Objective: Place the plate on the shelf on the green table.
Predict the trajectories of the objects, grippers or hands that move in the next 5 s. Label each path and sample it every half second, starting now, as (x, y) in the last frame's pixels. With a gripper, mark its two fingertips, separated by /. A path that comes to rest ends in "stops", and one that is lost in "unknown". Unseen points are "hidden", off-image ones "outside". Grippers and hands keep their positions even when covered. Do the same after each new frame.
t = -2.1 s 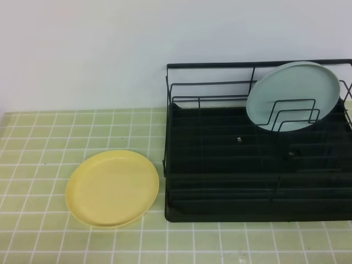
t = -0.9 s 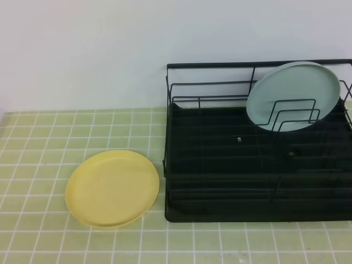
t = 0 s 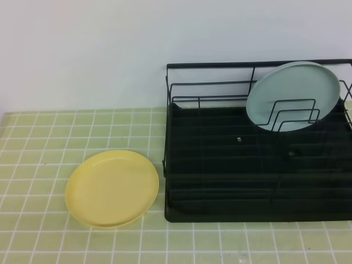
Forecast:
left gripper: outside outside (28, 176)/(29, 198) (46, 164)/(42, 182) (73, 149)/(61, 164) (82, 155)/(67, 172) (83, 143)/(68, 156) (83, 152)/(74, 168) (86, 161)/(76, 180) (89, 167)/(76, 189) (89, 165)/(75, 188)

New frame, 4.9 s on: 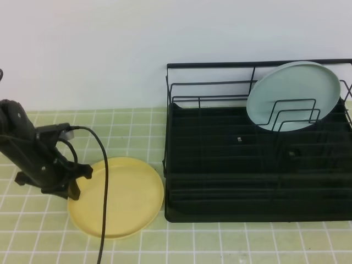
yellow plate: (116, 197) (104, 150) (158, 81) (270, 53) (307, 57) (344, 62) hidden hidden (340, 35) (345, 47) (313, 64)
left gripper: (91, 172)/(76, 196) (74, 124)/(61, 141) (106, 60)/(96, 76) (197, 26)/(187, 55) (244, 30)/(224, 65) (291, 33)/(262, 75) (293, 34)/(249, 101) (285, 34)/(224, 130) (162, 74)/(145, 135) (71, 116)/(91, 158) (37, 140)/(52, 190)

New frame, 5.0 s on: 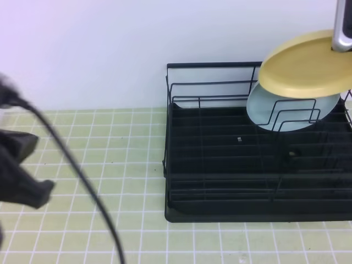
yellow plate: (313, 64) (312, 69) (308, 77) (302, 86) (295, 94) (296, 98) (300, 106) (295, 104) stops
right gripper: (333, 50)/(351, 69) (331, 56)/(351, 76) (324, 64)/(347, 84) (316, 72)/(341, 93) (309, 80)/(335, 102) (306, 83)/(328, 102) (304, 85)/(324, 99) (305, 65)/(322, 81) (312, 37)/(330, 57) outside outside

